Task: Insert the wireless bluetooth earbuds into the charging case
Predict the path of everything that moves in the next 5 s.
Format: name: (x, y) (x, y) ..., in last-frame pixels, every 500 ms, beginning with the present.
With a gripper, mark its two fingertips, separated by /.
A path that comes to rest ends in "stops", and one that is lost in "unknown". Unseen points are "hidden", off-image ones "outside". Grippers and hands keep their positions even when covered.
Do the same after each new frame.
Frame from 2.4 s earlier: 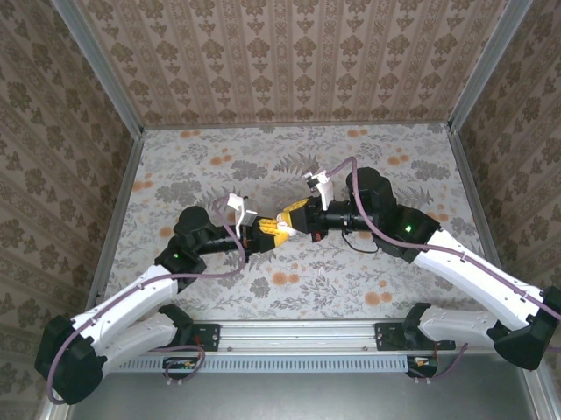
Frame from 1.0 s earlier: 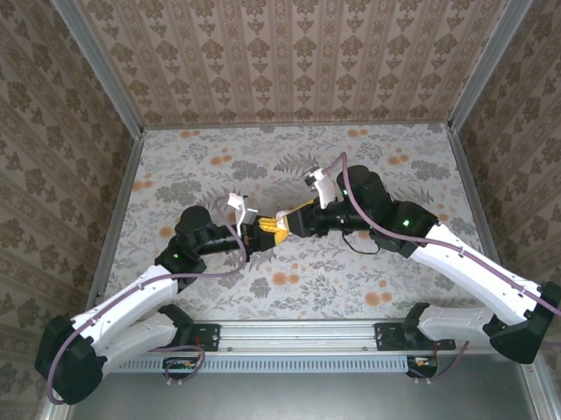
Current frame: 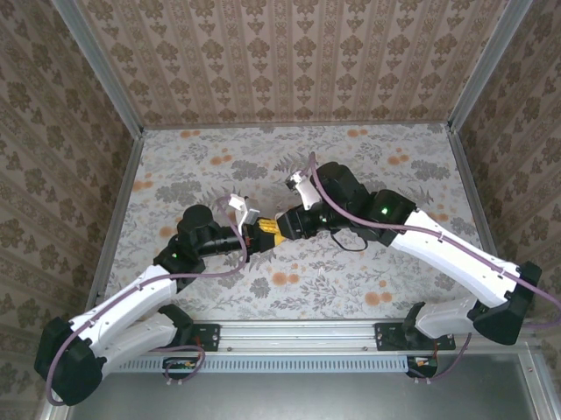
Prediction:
robot's right gripper: (278, 225)/(288, 220) (279, 225)/(284, 222) (283, 220)/(285, 218) (287, 217)/(290, 216) (287, 217)/(290, 216) (284, 224)/(287, 223) (284, 225)/(294, 223) (289, 221)/(301, 220) (321, 216)/(331, 218) (320, 254)/(333, 257) (319, 269)/(329, 271)

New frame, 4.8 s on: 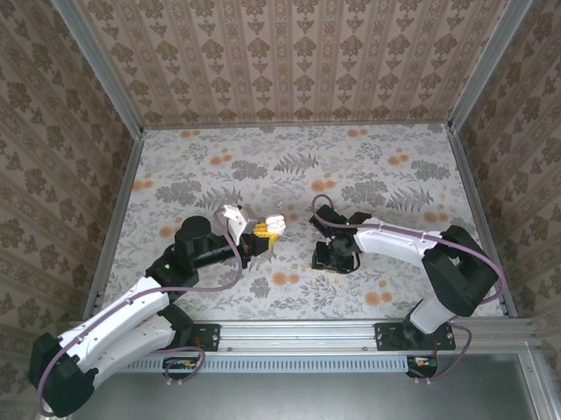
white rounded charging case: (275, 225) (274, 226) (274, 226) (274, 226) (274, 227) (274, 227) (277, 225) (280, 220) (283, 214) (285, 210) (285, 209)
white earbud: (273, 224) (272, 225) (272, 225) (272, 225) (272, 226) (272, 226) (275, 224) (277, 219) (280, 215) (282, 211) (282, 210)
robot's left gripper: (274, 232)/(275, 233) (273, 233)/(274, 234) (273, 233)/(274, 234) (274, 233)/(275, 235) (273, 233)/(274, 235) (273, 234)/(274, 235) (276, 232)/(277, 234) (282, 219)/(283, 221) (285, 215)/(287, 217) stops
robot's right gripper: (318, 268)/(330, 270) (319, 270)/(328, 271) (318, 271)/(327, 271) (315, 269)/(325, 269) (320, 274)/(327, 273) (323, 270)/(326, 270) (321, 241)/(323, 241) (311, 204)/(312, 204) (290, 204)/(291, 204) (286, 204)/(287, 203) (285, 203)/(286, 202)

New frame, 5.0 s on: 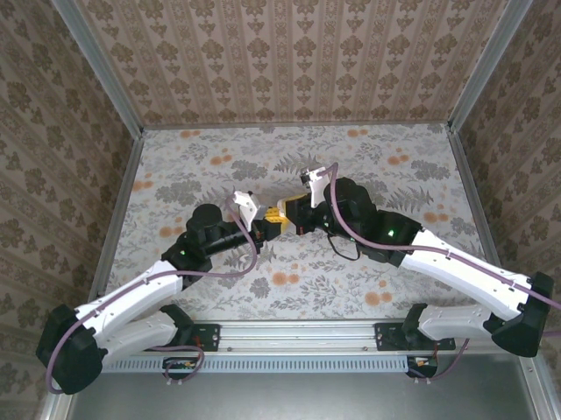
robot's right gripper: (285, 203)/(286, 202) (285, 204)/(286, 203) (290, 206)/(291, 205) (289, 207)/(290, 206) (284, 212)/(292, 209) (290, 205)/(303, 203) (291, 210)/(297, 210) (288, 214)/(292, 214) (288, 216)/(292, 215) (291, 206)/(296, 206) (287, 208)/(292, 208)

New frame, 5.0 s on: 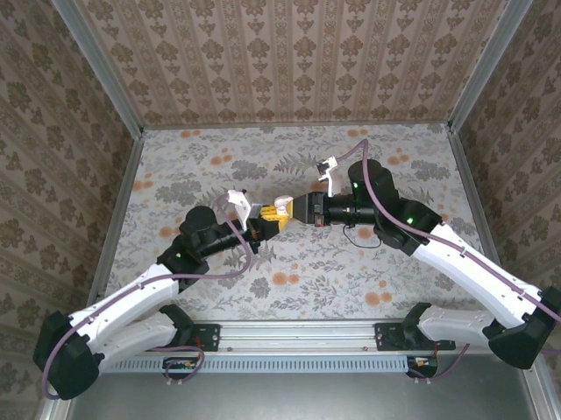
white rounded charging case: (284, 207) (285, 207) (284, 207) (284, 207) (285, 207) (285, 207) (285, 207) (287, 208) (295, 215) (299, 218) (301, 220)
white earbud: (280, 207) (281, 207) (281, 207) (281, 207) (281, 207) (280, 207) (280, 207) (283, 209) (291, 215) (295, 216) hidden
white earbud: (288, 206) (288, 206) (288, 206) hidden hidden hidden hidden (290, 208) (299, 214) (302, 216) hidden
robot's left gripper: (284, 214)/(285, 216) (284, 214)/(285, 216) (285, 214)/(286, 216) (285, 214)/(286, 216) (285, 214)/(286, 216) (285, 214)/(286, 216) (285, 214)/(286, 216) (285, 215)/(287, 217) (294, 221)/(294, 223) (297, 223)/(297, 225) (300, 224)/(301, 225)
robot's right gripper: (287, 208)/(292, 208) (291, 206)/(299, 206) (289, 207)/(297, 207) (286, 209)/(295, 209) (283, 214)/(290, 214) (279, 218)/(287, 216) (278, 217)/(287, 216) (297, 207)/(306, 206) (300, 197)/(308, 200) (290, 205)/(296, 207) (295, 208)/(300, 209)

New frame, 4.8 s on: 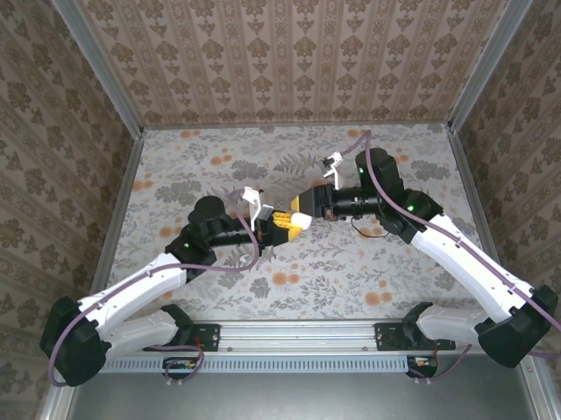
white rounded charging case: (301, 220) (302, 220) (270, 212) (238, 205) (238, 206) (238, 207) (238, 207) (238, 207) hidden hidden hidden
white squarish charging case: (351, 214) (351, 214) (351, 214) (351, 214) (351, 214) (351, 214) (351, 214) (349, 218) (344, 214) (337, 209) (330, 203)
robot's left gripper: (298, 224)/(299, 226) (299, 221)/(300, 222) (262, 181)/(263, 182) (244, 203)/(245, 202) (232, 211)/(242, 208) (227, 202)/(240, 199) (226, 202)/(239, 199) (227, 199)/(239, 197) (265, 203)/(276, 207) (304, 208)/(314, 219) (319, 199)/(328, 209)
robot's right gripper: (292, 207)/(298, 209) (297, 207)/(303, 206) (327, 175)/(342, 178) (338, 201)/(356, 203) (343, 209)/(366, 206) (340, 213)/(362, 207) (339, 217)/(362, 211) (341, 219)/(358, 217) (332, 220)/(348, 224) (325, 195)/(339, 202) (320, 197)/(335, 205)

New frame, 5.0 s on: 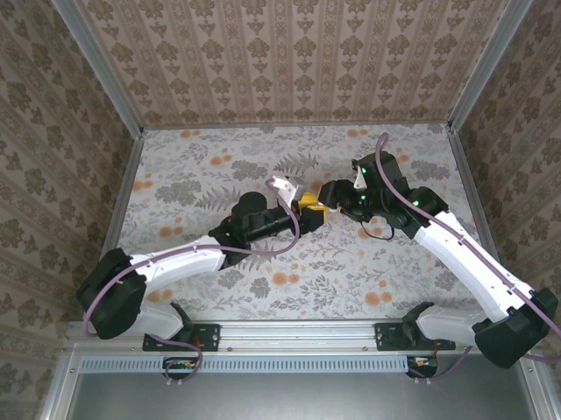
white squarish charging case: (330, 203) (330, 200) (304, 179) (296, 176) (297, 171) (295, 171) (297, 178) (298, 185) (298, 189) (297, 193) (296, 200)
robot's left gripper: (319, 199)/(328, 208) (326, 198)/(328, 200) (301, 181)/(303, 183) (291, 177)/(292, 179) (294, 172)/(295, 173) (294, 172)/(296, 174) (282, 179)/(284, 184) (295, 183)/(296, 189) (299, 188)/(299, 190) (299, 193)/(300, 196) (295, 201)/(296, 206)
robot's right gripper: (320, 197)/(335, 205) (320, 193)/(336, 201) (332, 177)/(347, 182) (310, 170)/(318, 174) (302, 170)/(305, 171) (302, 171)/(304, 171) (305, 182)/(306, 181) (304, 187)/(306, 185) (306, 187)/(307, 185) (305, 190)/(309, 187) (304, 185)/(311, 183)

